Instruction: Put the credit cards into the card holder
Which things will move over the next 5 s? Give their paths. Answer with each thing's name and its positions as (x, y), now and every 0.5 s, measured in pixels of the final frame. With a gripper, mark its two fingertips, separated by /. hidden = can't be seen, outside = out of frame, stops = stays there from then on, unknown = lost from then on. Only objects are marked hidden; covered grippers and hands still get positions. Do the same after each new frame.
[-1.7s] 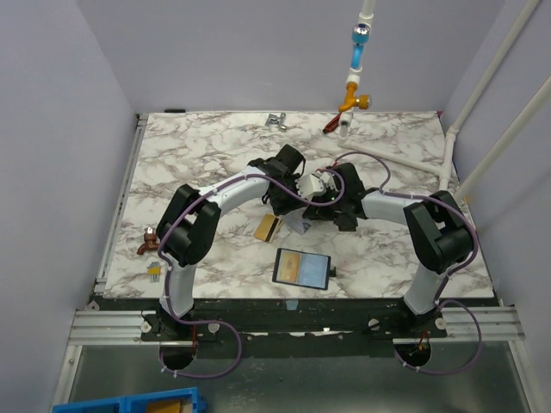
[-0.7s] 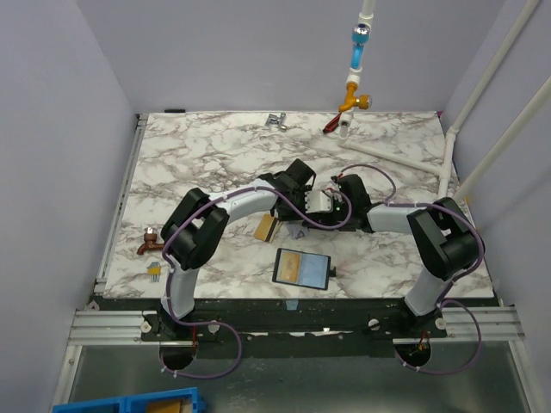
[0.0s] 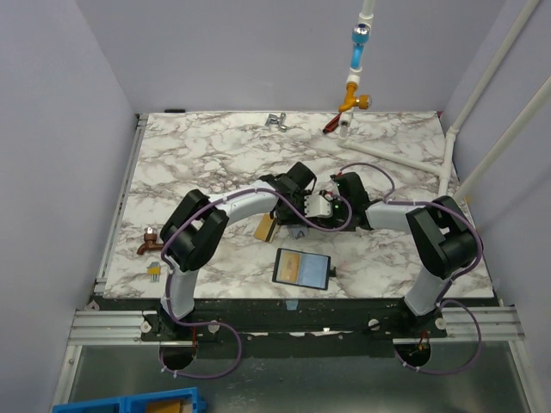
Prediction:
silver credit card: (297, 225) (298, 226) (297, 227) (296, 227) (297, 226) (299, 226) (299, 223) (298, 218) (299, 214) stops
silver credit card: hidden hidden hidden hidden hidden (296, 228) (296, 227) (296, 226) (297, 226) (303, 230) (309, 234)
robot's left gripper: (287, 208)/(287, 221) (290, 209)/(290, 222) (292, 211)/(292, 222) (293, 215)/(293, 224) (281, 182)/(288, 198) (279, 200)/(293, 221) (288, 205)/(297, 213) (294, 216)/(300, 219) (298, 216)/(299, 217) stops
robot's right gripper: (303, 223)/(308, 225) (304, 223)/(308, 226) (305, 230)/(306, 231) (305, 231)/(305, 231) (310, 228)/(310, 228) (311, 228)/(311, 228) (309, 224)/(309, 224) (308, 220)/(308, 220) (306, 216)/(306, 216) stops

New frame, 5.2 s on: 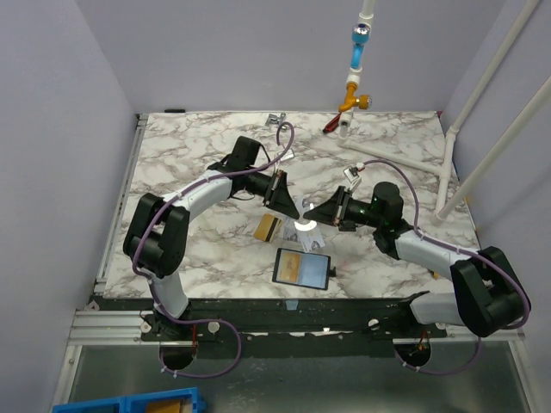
silver credit card: (301, 211) (297, 210) (294, 209) (289, 202) (286, 201) (285, 202) (284, 202) (283, 202) (282, 204) (282, 209) (286, 211)
silver credit card: (310, 236) (307, 233) (304, 235) (302, 246) (299, 251) (299, 251) (297, 246) (294, 239) stops
robot's left gripper: (299, 214)/(299, 214) (294, 211)/(294, 211) (292, 207)/(292, 207) (290, 194)/(290, 194) (285, 200)/(285, 200) (284, 201)/(284, 201) (284, 201)/(284, 201) (281, 200)/(282, 200) (282, 202)/(282, 202) (283, 208)/(283, 208) (284, 210)/(284, 210)
robot's right gripper: (306, 215)/(306, 215) (301, 212)/(301, 212) (300, 219)/(300, 220) (297, 216)/(297, 217) (304, 238)/(306, 238) (310, 268)/(311, 268) (306, 261)/(309, 261) (300, 243)/(302, 243) (291, 214)/(298, 214) (286, 214)/(290, 214) (286, 214)/(287, 214)

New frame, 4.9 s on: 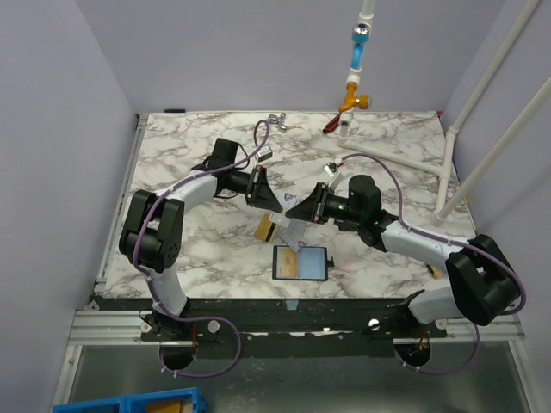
silver credit card: (283, 211) (297, 213) (318, 245) (330, 259) (331, 259) (330, 261) (320, 260) (306, 258) stops
robot's left gripper: (283, 209)/(283, 209) (286, 217)/(287, 217) (293, 252)/(295, 258) (288, 248)/(290, 255) (288, 237)/(292, 243) (287, 230)/(291, 237) (266, 258)/(267, 265) (269, 256)/(270, 264) (270, 252)/(271, 259) (274, 250)/(274, 258) (271, 253)/(271, 261)
robot's right gripper: (286, 214)/(287, 214) (300, 216)/(300, 216) (327, 259)/(327, 259) (332, 257)/(332, 257) (333, 259)/(333, 259) (331, 261)/(331, 261) (322, 261)/(322, 261) (309, 260)/(309, 260) (308, 258)/(308, 258) stops

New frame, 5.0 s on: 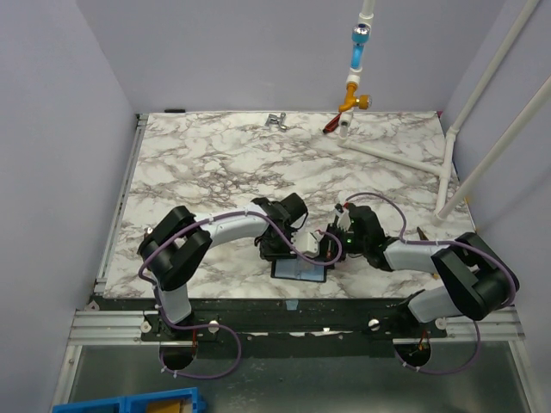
black card holder with clear sleeves: (300, 264) (307, 272) (312, 274) (313, 275) (313, 276) (313, 276) (313, 276) (313, 276) (313, 276) (313, 276) (320, 275)
robot's left gripper: (271, 253)/(271, 261) (278, 261)/(277, 269) (281, 268)/(280, 276) stops
robot's right gripper: (307, 256)/(307, 256) (311, 255)/(311, 255) (314, 259)/(314, 259) (319, 263)/(319, 263) (317, 266)/(317, 266) (318, 270)/(318, 270) (317, 276)/(317, 276) (314, 276)/(314, 276) (314, 272)/(314, 272) (313, 272)/(315, 273) (316, 268)/(325, 271)

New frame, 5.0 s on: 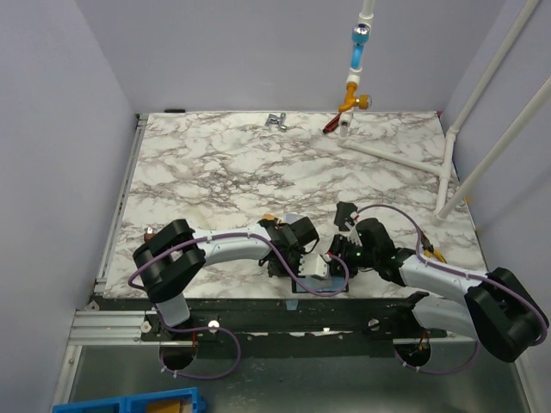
robot's left gripper: (281, 272)/(281, 276) (284, 267)/(283, 272) (284, 260)/(284, 265) (268, 240)/(269, 245) (266, 235)/(267, 240) (266, 237)/(266, 242) (264, 238)/(265, 243) (264, 238)/(265, 243) (263, 239)/(264, 244) (262, 240)/(263, 245) (257, 245)/(258, 250)
robot's right gripper: (316, 268)/(325, 271) (318, 268)/(329, 273) (308, 269)/(322, 273) (315, 273)/(334, 276) (313, 276)/(332, 277) (306, 277)/(331, 278) (310, 277)/(330, 277) (311, 277)/(327, 277) (306, 275)/(327, 276) (307, 275)/(326, 276) (305, 280)/(328, 280)

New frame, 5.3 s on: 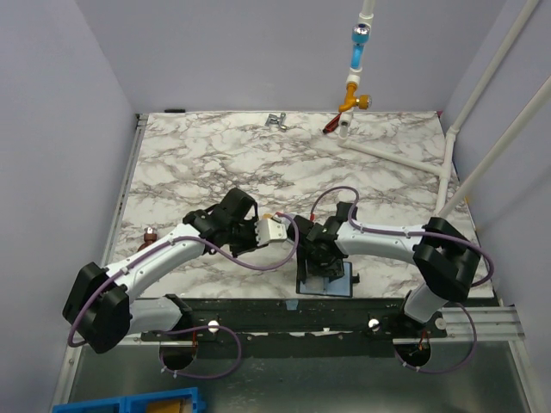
robot's left gripper: (254, 246)/(255, 251) (255, 239)/(256, 245) (249, 230)/(251, 236) (249, 231)/(251, 237) (249, 232)/(251, 238) (250, 227)/(252, 233) (256, 207)/(259, 215) (298, 199)/(302, 205) (329, 202)/(331, 205) (332, 213)/(334, 216) (333, 215)/(334, 218)
robot's right gripper: (305, 281)/(329, 280) (292, 277)/(315, 276) (291, 277)/(313, 276) (294, 275)/(317, 274) (292, 280)/(314, 278) (295, 276)/(314, 274) (298, 229)/(328, 232) (350, 203)/(370, 214) (357, 202)/(369, 212) (353, 202)/(362, 211) (350, 204)/(358, 212)

